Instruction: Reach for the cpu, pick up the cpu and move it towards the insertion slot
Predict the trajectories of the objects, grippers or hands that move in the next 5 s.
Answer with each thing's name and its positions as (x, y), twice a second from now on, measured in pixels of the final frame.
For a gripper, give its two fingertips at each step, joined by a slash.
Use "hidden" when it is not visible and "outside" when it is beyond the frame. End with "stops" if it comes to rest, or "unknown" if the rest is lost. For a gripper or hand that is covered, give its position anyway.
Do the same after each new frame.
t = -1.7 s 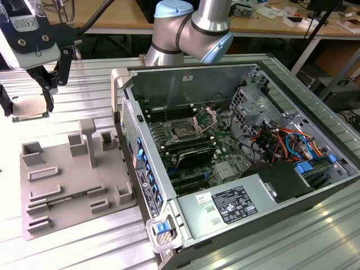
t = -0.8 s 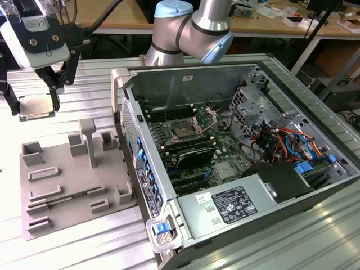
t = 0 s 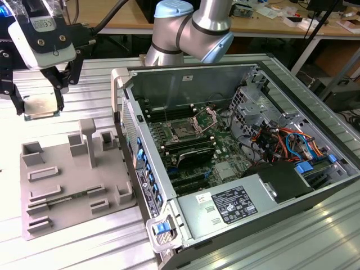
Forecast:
square silver CPU chip: (41, 106) (44, 106) (47, 106) (50, 105) (53, 105) (56, 105) (58, 105) (60, 105) (62, 104) (64, 104) (67, 103)
gripper: (60, 104)/(26, 108) (62, 103)/(29, 108) (65, 103)/(32, 108) (68, 103)/(35, 107) (71, 103)/(38, 107) (74, 102)/(41, 107) (75, 102)/(43, 106) (77, 102)/(45, 106) (79, 102)/(47, 106) (81, 102)/(49, 106) (83, 101)/(52, 106)

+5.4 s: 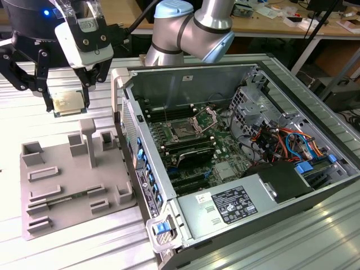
square silver CPU chip: (69, 103) (70, 103) (71, 103) (74, 103) (76, 103) (78, 102) (80, 102) (82, 102) stops
gripper: (85, 101)/(54, 105) (86, 101)/(55, 105) (87, 101)/(56, 105) (88, 101)/(58, 105) (90, 101)/(59, 105) (93, 101)/(63, 105) (95, 100)/(65, 104) (97, 100)/(67, 104) stops

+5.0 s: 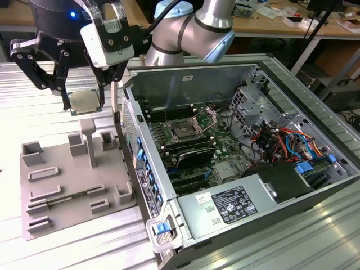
square silver CPU chip: (84, 102) (85, 102) (86, 102) (87, 102) (89, 102) (91, 101) (92, 101) (92, 101) stops
gripper: (100, 100)/(70, 104) (100, 100)/(70, 104) (101, 100)/(71, 104) (101, 100)/(72, 104) (103, 100)/(73, 104) (105, 100)/(76, 104) (106, 100)/(77, 103) (107, 99)/(78, 103) (108, 99)/(79, 103) stops

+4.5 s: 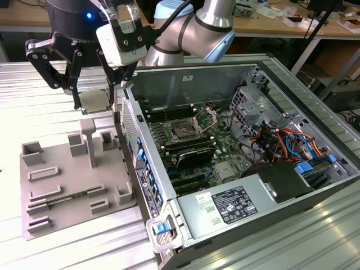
square silver CPU chip: (94, 101) (95, 101) (96, 101) (96, 101) (98, 101) (98, 101) (99, 101) (100, 101) (101, 101) stops
gripper: (109, 99)/(80, 103) (110, 99)/(81, 103) (110, 99)/(82, 103) (111, 99)/(83, 103) (112, 99)/(83, 103) (112, 99)/(84, 103) (113, 99)/(85, 103) (114, 99)/(86, 103) stops

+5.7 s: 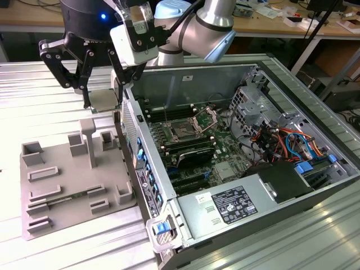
square silver CPU chip: (104, 100) (105, 100) (106, 100) (107, 100) (107, 100) (108, 100) (109, 100) (110, 100) (111, 100) stops
gripper: (117, 99)/(89, 102) (118, 99)/(90, 102) (119, 98)/(91, 102) (120, 98)/(92, 102) (121, 98)/(93, 102) (122, 98)/(94, 102) (122, 98)/(95, 102) (123, 98)/(96, 102) (125, 98)/(97, 102) stops

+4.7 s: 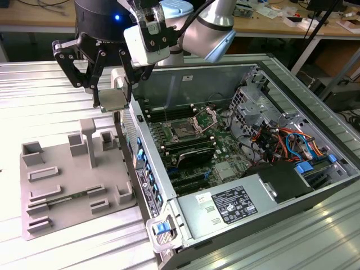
square silver CPU chip: (112, 100) (114, 100) (115, 100) (116, 100) (117, 100) (118, 99) (119, 99) (120, 99) stops
gripper: (126, 98)/(99, 102) (127, 98)/(100, 102) (128, 98)/(101, 102) (129, 98)/(102, 101) (130, 98)/(103, 101) (131, 98)/(104, 101) (132, 98)/(105, 101) (133, 98)/(106, 101) (134, 97)/(107, 101) stops

